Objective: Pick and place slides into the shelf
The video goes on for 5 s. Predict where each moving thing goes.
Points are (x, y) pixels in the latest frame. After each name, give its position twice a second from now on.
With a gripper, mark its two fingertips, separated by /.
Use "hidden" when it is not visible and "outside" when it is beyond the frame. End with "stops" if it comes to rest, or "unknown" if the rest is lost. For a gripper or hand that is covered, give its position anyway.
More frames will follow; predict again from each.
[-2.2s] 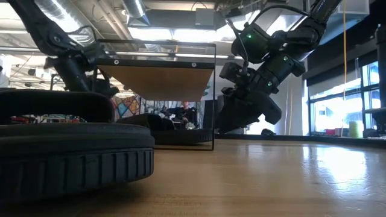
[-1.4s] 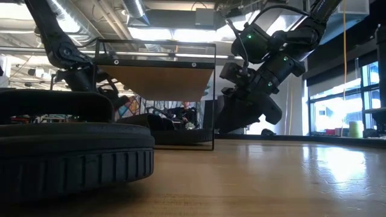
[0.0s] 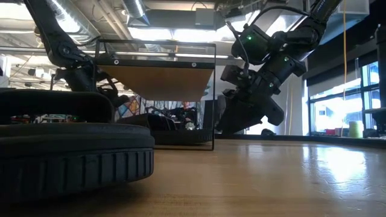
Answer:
black slide sandal: (65, 147) (65, 147) (65, 147) (65, 147) (65, 147) (65, 147) (65, 147) (65, 147) (71, 146) (81, 149) (90, 152)
robot's left gripper: (114, 136)/(114, 136) (113, 118)/(113, 118) (92, 105)/(92, 105) (94, 57)/(94, 57) (84, 23)/(84, 23) outside outside outside (7, 116)/(7, 116) (4, 95)/(4, 95) (39, 99)/(39, 99)
robot's right gripper: (222, 136)/(217, 131) (228, 126)/(224, 123) (227, 114)/(224, 116) (216, 89)/(212, 95) (215, 84)/(210, 88) outside/(185, 8) outside outside outside/(155, 12) (181, 12)/(170, 34) (192, 28)/(178, 44)

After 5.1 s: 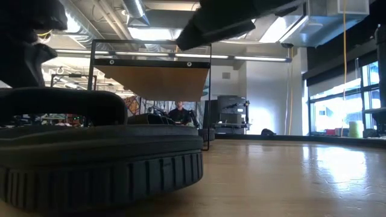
black slide sandal: (92, 153) (94, 154) (118, 157) (175, 162) (177, 162) (179, 163) (179, 163) (178, 164) (172, 163) (158, 157) (143, 139)
robot's left gripper: (46, 101)/(46, 101) (59, 129)/(59, 129) (39, 139)/(39, 139) (35, 131)/(35, 131) (36, 138)/(36, 138) (38, 138)/(38, 138) (37, 138)/(37, 138) (42, 137)/(42, 137) (52, 130)/(52, 130) (52, 130)/(52, 130) (57, 130)/(57, 130)
robot's right gripper: (193, 29)/(179, 45) (209, 50)/(192, 61) (209, 50)/(192, 61) (263, 84)/(231, 83) (374, 33)/(289, 30) outside/(294, 148) outside/(285, 193) outside/(288, 199) outside/(245, 163) (269, 190)/(222, 134) (227, 152)/(205, 122)

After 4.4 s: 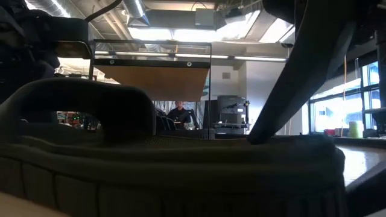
black slide sandal: (162, 160) (146, 142) (134, 126) (130, 113) (188, 96) (289, 77) (309, 69) (296, 88) (297, 107) (292, 109) (306, 120)
robot's left gripper: (52, 130)/(52, 130) (55, 130)/(55, 130) (53, 133)/(53, 133) (50, 135)/(50, 135) (47, 115)/(47, 115) (56, 75)/(56, 75) (68, 61)/(68, 61) (86, 41)/(86, 41) (104, 18)/(104, 18) (111, 17)/(111, 17) (114, 23)/(114, 23)
robot's right gripper: (272, 193)/(225, 137) (239, 160)/(212, 125) (210, 133)/(195, 110) (216, 138)/(205, 121) (266, 60)/(257, 53) outside/(383, 14) (377, 32)/(365, 31) (360, 78)/(350, 75) (349, 92)/(343, 89) (356, 93)/(349, 89) outside/(377, 95)

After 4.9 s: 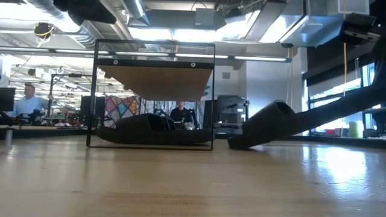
black slide sandal: (308, 119) (299, 124) (291, 128) (282, 133) (282, 137) stops
wooden shelf with black metal frame: (153, 92) (150, 92) (148, 92) (145, 92) (142, 92) stops
robot's left gripper: (114, 23)/(114, 23) (115, 24)/(115, 24) (115, 24)/(115, 24) (115, 24)/(115, 24) (115, 24)/(115, 24) (114, 25)/(114, 25) (85, 70)/(85, 70) (70, 97)/(70, 97) (80, 126)/(80, 126) (89, 126)/(89, 126) (93, 130)/(93, 130)
robot's right gripper: (384, 99)/(375, 96) (385, 116)/(377, 112) (370, 122)/(362, 118) (358, 126)/(351, 123) (353, 123)/(329, 111) (371, 131)/(337, 120) (350, 92)/(323, 94) (348, 89)/(325, 95) (339, 89)/(317, 92) stops

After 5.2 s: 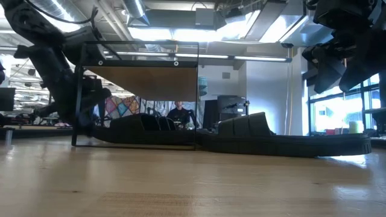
black slide sandal: (281, 139) (282, 139) (282, 139) (282, 139) (280, 139) (274, 139) (271, 139) (269, 139) (263, 138) (249, 138) (241, 137)
wooden shelf with black metal frame: (139, 92) (139, 92) (139, 92) (139, 92) (139, 92) (139, 92) (139, 92) (139, 92) (136, 92) (130, 92) (128, 92)
robot's right gripper: (340, 90)/(317, 92) (340, 90)/(317, 92) (374, 59)/(340, 77) (385, 85)/(351, 105) outside/(367, 150) (372, 152)/(343, 155) (350, 151)/(326, 152) (370, 114)/(350, 120) (358, 143)/(345, 142) (317, 146)/(307, 145) (322, 147)/(313, 146)

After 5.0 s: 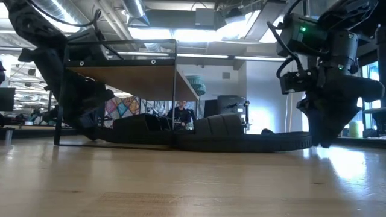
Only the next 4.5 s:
black slide sandal: (241, 137) (241, 137) (241, 137) (240, 137) (234, 137) (230, 136) (230, 136) (229, 136) (229, 136) (213, 136)
robot's left gripper: (94, 138)/(94, 138) (93, 133)/(93, 133) (94, 132)/(94, 132) (94, 132)/(94, 132) (94, 131)/(94, 131) (95, 130)/(95, 130) (89, 132)/(89, 132) (76, 137)/(76, 137) stops
robot's right gripper: (322, 147)/(313, 146) (289, 106)/(277, 112) (261, 104)/(248, 113) (227, 133)/(220, 136) (193, 143)/(193, 141) (196, 132)/(194, 132) (235, 92)/(224, 99) (297, 116)/(290, 115) (301, 135)/(292, 134) (285, 143)/(278, 142)

